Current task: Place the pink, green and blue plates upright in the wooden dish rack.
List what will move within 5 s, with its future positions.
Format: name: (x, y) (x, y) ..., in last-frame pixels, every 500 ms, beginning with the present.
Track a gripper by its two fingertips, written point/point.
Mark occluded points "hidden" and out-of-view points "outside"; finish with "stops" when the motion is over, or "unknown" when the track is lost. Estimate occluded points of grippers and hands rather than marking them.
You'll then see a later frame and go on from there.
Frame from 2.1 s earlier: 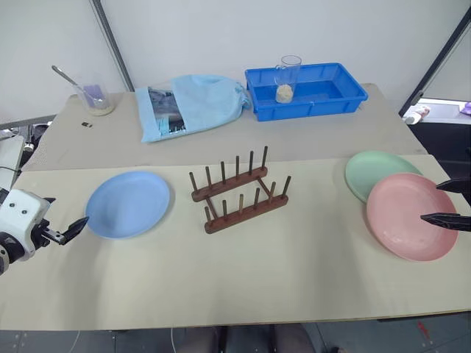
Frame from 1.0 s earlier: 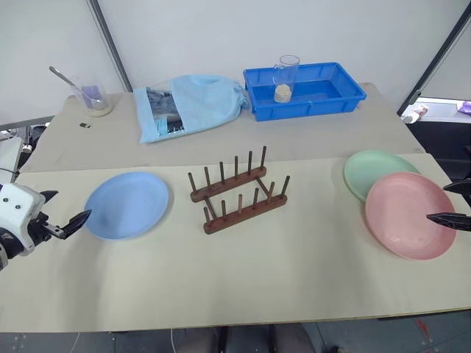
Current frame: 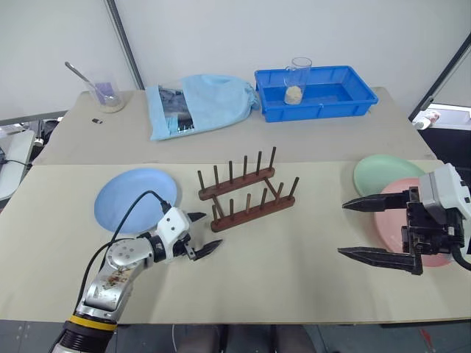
wooden dish rack: (240, 194) (249, 193) (263, 199) (297, 208) (309, 209) (309, 209) (309, 209) (309, 206) (310, 198) (311, 190) (311, 188)
left gripper: (207, 214)/(223, 240) (219, 217)/(227, 229) (233, 223)/(236, 234) (255, 226)/(257, 239) (251, 215)/(253, 237) (228, 203)/(230, 223) (231, 217)/(232, 220) (257, 236)/(258, 239) (262, 224)/(264, 227) (268, 212)/(269, 215) (259, 202)/(258, 218)
right gripper: (341, 207)/(337, 250) (332, 204)/(327, 245) (348, 221)/(341, 262) (363, 239)/(355, 280) (367, 238)/(358, 279) (364, 232)/(355, 271) (354, 237)/(349, 262) (345, 244)/(344, 247) (340, 230)/(339, 234) (336, 216)/(334, 220) (356, 215)/(345, 226)

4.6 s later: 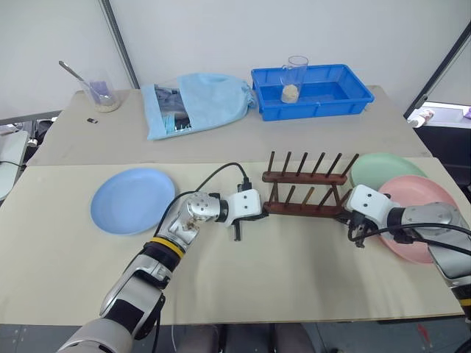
pink plate: (419, 219) (418, 219) (417, 219) (419, 218) (434, 200) (427, 148) (386, 114) (383, 128) (385, 135) (384, 134) (383, 125)
left gripper: (268, 211)/(269, 215) (256, 200)/(255, 219) (245, 189)/(240, 224) (243, 187)/(237, 228) (247, 186)/(241, 229) (247, 180)/(242, 223) (251, 171)/(248, 215) (257, 167)/(255, 211) (261, 166)/(259, 210) stops
right gripper: (336, 215)/(334, 219) (362, 215)/(348, 227) (388, 215)/(362, 236) (386, 217)/(364, 235) (389, 209)/(374, 222) (402, 158)/(388, 168) (391, 103)/(387, 106) (398, 109)/(394, 111) (404, 112)/(401, 114) (407, 107)/(403, 109) (405, 99)/(402, 101)

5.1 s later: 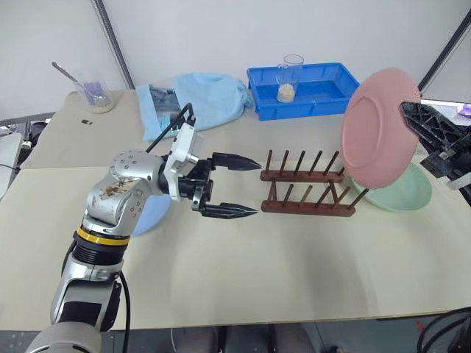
pink plate: (380, 129) (372, 145) (364, 161) stops
green plate: (392, 182) (392, 182) (392, 182) (392, 182) (389, 182) (388, 180) (397, 173) (412, 77) (369, 57) (340, 108) (337, 135)
left gripper: (263, 167)/(259, 212) (264, 166)/(261, 211) (265, 166)/(262, 210) (264, 173)/(261, 218) (267, 179)/(264, 225) (270, 180)/(268, 227) (263, 176)/(262, 221) (249, 166)/(253, 207) (243, 162)/(247, 201) (246, 163)/(249, 203) (248, 163)/(250, 203)
right gripper: (404, 103)/(400, 105) (405, 104)/(397, 107) (406, 106)/(394, 108) (427, 156)/(404, 171) (405, 197)/(382, 222) (385, 199)/(372, 212) (395, 193)/(389, 197) (409, 82)/(404, 85) (374, 51)/(369, 54) (352, 100)/(348, 102) (355, 114)/(348, 117)

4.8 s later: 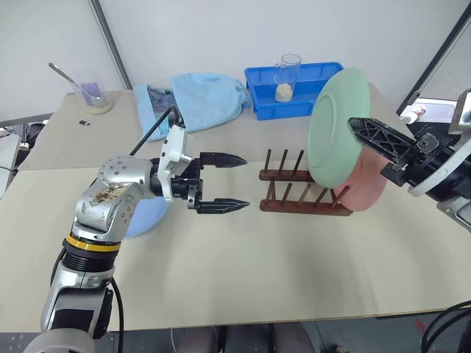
green plate: (339, 128) (335, 145) (331, 163) (323, 162) stops
blue plate: (129, 204) (129, 204) (129, 204) (129, 204) (129, 204) (135, 202) (147, 194) (183, 161) (214, 132) (214, 128) (219, 105)
left gripper: (248, 163)/(250, 203) (247, 163)/(249, 203) (246, 163)/(249, 203) (146, 138)/(177, 156) (99, 190)/(94, 207) (110, 211)/(106, 220) (114, 202)/(113, 206) (149, 162)/(148, 166) (180, 131)/(180, 135) (165, 127)/(174, 133) (145, 123)/(169, 137)
right gripper: (352, 119)/(347, 121) (359, 107)/(348, 110) (366, 95)/(350, 98) (303, 134)/(290, 174) (284, 152)/(283, 196) (269, 158)/(272, 203) (263, 159)/(267, 205) (245, 153)/(247, 194) (229, 150)/(230, 174) (233, 152)/(234, 157) (237, 134)/(237, 137)

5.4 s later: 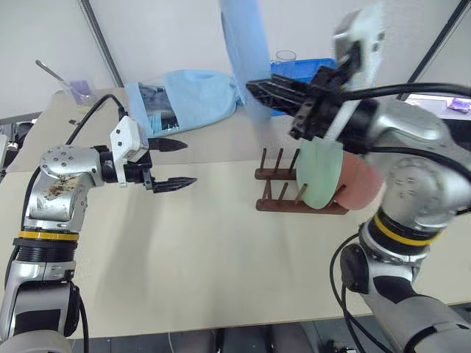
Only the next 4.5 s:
green plate: (323, 162) (316, 160) (316, 160) (330, 163) (336, 163) (336, 163) (336, 163) (334, 162) (323, 161) (323, 161)
blue plate: (246, 50) (277, 107) (281, 133) (280, 153) (280, 160) stops
left gripper: (188, 146)/(197, 179) (208, 154)/(210, 192) (213, 152)/(214, 191) (216, 152)/(217, 191) (221, 154)/(222, 193) (229, 163)/(228, 203) (231, 161)/(231, 202) (234, 160)/(235, 201) (221, 161)/(223, 201) (154, 168)/(163, 202)
right gripper: (248, 82)/(246, 86) (274, 124)/(270, 126) (278, 143)/(274, 146) (280, 141)/(275, 144) (361, 101)/(325, 121) (369, 155)/(368, 158) (375, 169)/(374, 171) (366, 171)/(364, 173) (359, 162)/(355, 171) (422, 143)/(409, 188)

